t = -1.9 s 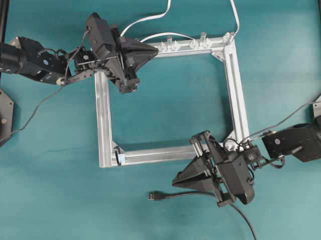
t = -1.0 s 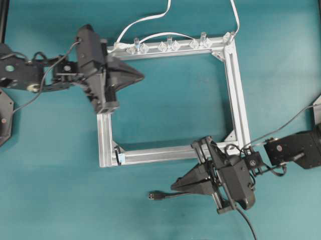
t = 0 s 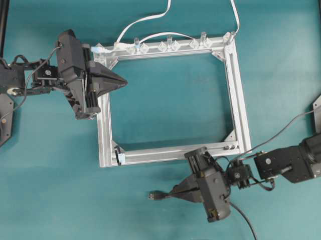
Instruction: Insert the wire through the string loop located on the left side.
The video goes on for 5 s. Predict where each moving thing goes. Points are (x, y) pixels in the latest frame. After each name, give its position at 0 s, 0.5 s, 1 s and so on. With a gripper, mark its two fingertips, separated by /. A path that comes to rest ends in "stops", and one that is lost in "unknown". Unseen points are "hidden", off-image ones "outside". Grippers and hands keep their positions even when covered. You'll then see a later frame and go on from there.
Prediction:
black USB cable: (209, 196) (209, 196) (209, 196) (209, 196) (209, 197) (209, 197) (210, 197) (216, 193) (216, 183) (216, 179) (216, 173)
robot's left gripper: (125, 82)/(125, 85) (123, 84)/(123, 87) (123, 84)/(123, 87) (121, 86)/(122, 88) (121, 89)/(122, 92) stops
robot's right gripper: (172, 198)/(171, 197) (169, 205)/(165, 179) (173, 211)/(168, 186) (173, 210)/(169, 186) (175, 206)/(173, 194) (176, 204)/(175, 200) (176, 205)/(175, 200) (179, 203)/(178, 198) (171, 186)/(170, 182) (171, 184)/(171, 179) (171, 183)/(170, 178)

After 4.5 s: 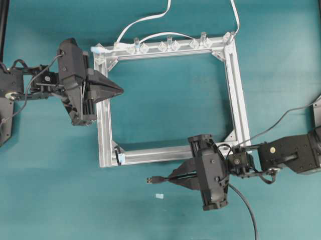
black USB cable: (216, 179) (216, 173) (216, 167) (216, 162) (216, 159) (216, 159) (216, 158) (215, 159) (211, 159) (206, 159) (200, 160)
robot's left gripper: (121, 90)/(121, 93) (121, 91)/(122, 94) (121, 92)/(122, 95) (121, 92)/(122, 95) (121, 92)/(122, 95) (120, 93)/(121, 96) (106, 100)/(107, 103) (95, 105)/(94, 134) (92, 110)/(91, 143) (92, 122)/(90, 156) (93, 126)/(91, 159)
robot's right gripper: (171, 184)/(171, 179) (171, 183)/(170, 178) (166, 169)/(165, 164) (163, 161)/(163, 156) (162, 157)/(162, 152) (162, 155)/(162, 151) (162, 156)/(162, 151) (162, 156)/(161, 151) (162, 156)/(161, 151) (154, 156)/(153, 151) (143, 157)/(143, 153)

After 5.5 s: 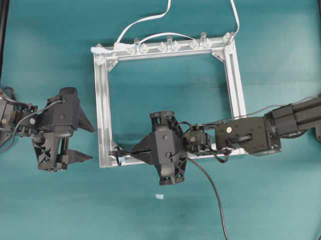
black USB cable: (191, 160) (187, 161) (185, 161) (182, 160) (182, 160) (182, 160) (182, 160) (182, 160) (181, 160) (181, 160) (177, 160)
robot's left gripper: (93, 127)/(90, 161) (95, 131)/(93, 164) (100, 138)/(97, 172) (101, 138)/(99, 172) (104, 139)/(102, 172) (115, 142)/(113, 175) (114, 153)/(114, 163) (114, 153)/(114, 163) (114, 153)/(114, 163) (114, 153)/(114, 163) (107, 152)/(107, 162)
robot's right gripper: (132, 157)/(131, 152) (128, 157)/(128, 152) (125, 157)/(125, 153) (123, 157)/(123, 152) (122, 157)/(122, 152) (122, 157)/(122, 152) (122, 156)/(122, 152) (122, 157)/(122, 152) (121, 157)/(121, 150) (120, 165)/(120, 135) (122, 165)/(121, 135)

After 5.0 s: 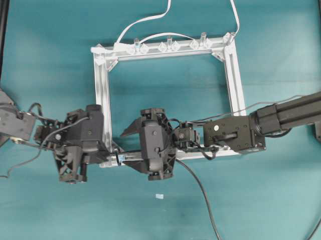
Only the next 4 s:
black USB cable: (177, 160) (183, 176) (183, 192) (180, 201) (180, 202) (179, 204) stops
robot's left gripper: (107, 152)/(106, 161) (92, 148)/(91, 158) (74, 146)/(73, 156) (63, 153)/(62, 163) (62, 154)/(60, 164) (60, 146)/(57, 169) (61, 141)/(57, 174) (65, 128)/(60, 163) (60, 105)/(57, 141)
robot's right gripper: (122, 165)/(121, 135) (126, 165)/(125, 135) (127, 165)/(126, 135) (126, 163)/(126, 133) (126, 161)/(126, 132) (126, 161)/(126, 131) (126, 161)/(126, 131) (126, 153)/(126, 122) (133, 143)/(134, 110)

